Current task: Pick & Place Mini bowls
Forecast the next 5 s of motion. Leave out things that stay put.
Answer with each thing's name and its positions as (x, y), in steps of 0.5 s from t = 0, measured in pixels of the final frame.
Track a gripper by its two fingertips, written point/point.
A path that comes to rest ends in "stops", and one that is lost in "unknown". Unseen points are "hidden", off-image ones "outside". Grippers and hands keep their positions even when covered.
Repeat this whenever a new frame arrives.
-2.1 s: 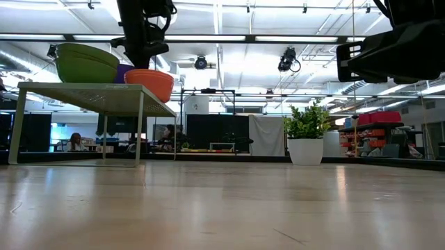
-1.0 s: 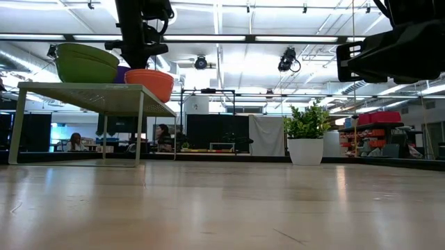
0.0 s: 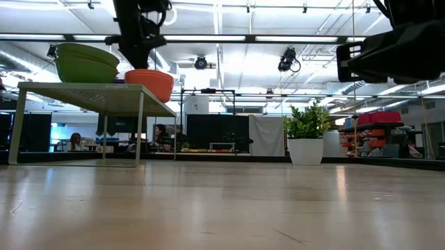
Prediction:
green bowl: (88, 59) (88, 59) (88, 59) (87, 62) (84, 59) (89, 55) (90, 56) (83, 58) (76, 56) (70, 55) (70, 54)
green bowl: (86, 66) (86, 66) (86, 66) (87, 67) (85, 68) (89, 66) (90, 66) (86, 68) (81, 66) (75, 64) (75, 63)
robot's left gripper: (141, 72)/(146, 73) (150, 23)/(150, 23) outside (118, 6)/(118, 6) (110, 21)/(109, 21) (106, 13)/(106, 13) (110, 7)/(109, 6) (114, 23)/(114, 23) (114, 35)/(114, 35) (114, 37)/(114, 37) (117, 40)/(117, 40)
robot's right gripper: (358, 67)/(349, 68) (361, 78)/(352, 80) (356, 61)/(347, 63) (348, 59)/(340, 61) (344, 61)/(336, 63) (344, 62)/(336, 64) (344, 62)/(337, 64) (344, 62)/(337, 64) (344, 62)/(337, 64) (343, 58)/(336, 60) (342, 58)/(334, 60)

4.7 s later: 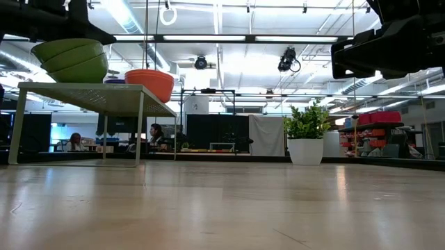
green bowl: (67, 54) (71, 54) (75, 53) (79, 53) (75, 53) (71, 53) (67, 53) (78, 55) (89, 57) (98, 59) (98, 59)
green bowl: (73, 63) (76, 63) (78, 62) (81, 62) (77, 61) (74, 60) (70, 60) (80, 62) (90, 64) (97, 66) (97, 66)
green bowl: (78, 71) (80, 71) (82, 71) (84, 71) (81, 70) (78, 69) (74, 68) (83, 70) (91, 71) (98, 72) (98, 72)
robot's left gripper: (116, 38)/(116, 38) (121, 43)/(121, 43) (135, 44)/(135, 44) (145, 54)/(145, 54) (148, 62)/(148, 62) (153, 60)/(153, 60) (162, 53)/(162, 53) (182, 63)/(182, 63) (188, 66)/(188, 66) (181, 27)/(181, 27) outside
robot's right gripper: (343, 58)/(335, 59) (337, 60)/(330, 62) (336, 63)/(330, 65) (338, 64)/(331, 65) (338, 64)/(331, 66) (338, 64)/(331, 66) (338, 65)/(331, 67) (340, 73)/(333, 75) stops

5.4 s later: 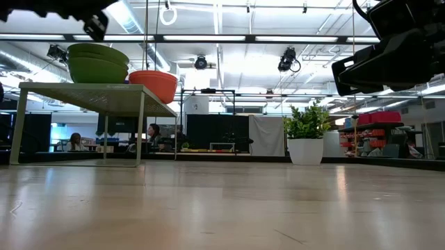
green bowl: (98, 59) (98, 67) (98, 66) (98, 65) (99, 66) (102, 69) stops
robot's left gripper: outside (94, 3)/(93, 3) outside outside (109, 30)/(109, 30) (119, 50)/(119, 50) (112, 19)/(111, 19) (90, 4)/(90, 4) outside (86, 2)/(86, 2) (92, 22)/(92, 22)

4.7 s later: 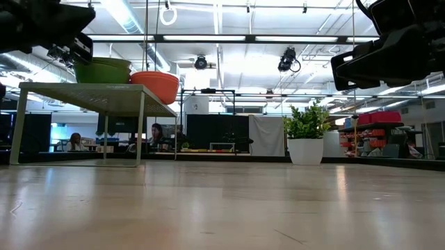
robot's left gripper: (91, 12)/(91, 12) (93, 39)/(93, 39) (91, 44)/(90, 43) stops
robot's right gripper: (346, 71)/(338, 73) (346, 72)/(338, 74) (346, 72)/(338, 74) (327, 64)/(326, 65) (353, 35)/(353, 35) (374, 28)/(374, 28) (370, 43)/(370, 43) (369, 48)/(367, 49) (366, 50)/(364, 52) (358, 55)/(356, 57) (358, 55)/(356, 57)

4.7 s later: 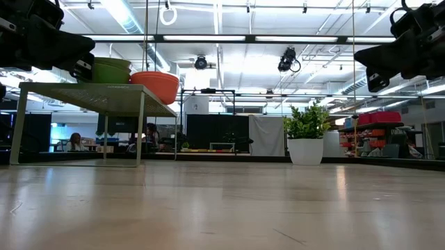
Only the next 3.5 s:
robot's left gripper: (92, 45)/(89, 43) (92, 45)/(89, 43) (92, 45)/(89, 43) (99, 50)/(97, 48) (109, 57)/(107, 56) (110, 49)/(108, 47) stops

